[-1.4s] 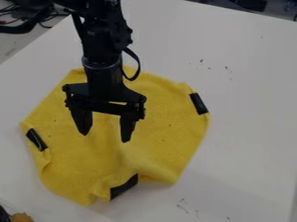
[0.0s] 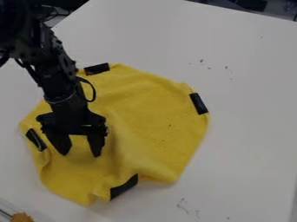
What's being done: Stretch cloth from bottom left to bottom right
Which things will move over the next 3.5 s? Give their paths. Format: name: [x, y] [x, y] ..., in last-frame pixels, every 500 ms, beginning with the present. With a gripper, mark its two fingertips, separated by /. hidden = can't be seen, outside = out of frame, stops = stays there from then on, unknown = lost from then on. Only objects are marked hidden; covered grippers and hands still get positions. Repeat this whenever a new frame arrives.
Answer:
yellow cloth with black tape: [114, 130] [108, 132] [101, 134] [98, 135] [98, 135] [100, 128] [98, 121] [93, 126]
black robot gripper: [64, 155]/[97, 157] [46, 145]/[80, 149] [28, 136]/[63, 142] [34, 116]/[68, 124] [67, 109]/[97, 118] [77, 99]/[102, 107] [77, 92]/[102, 100] [64, 93]/[93, 102]

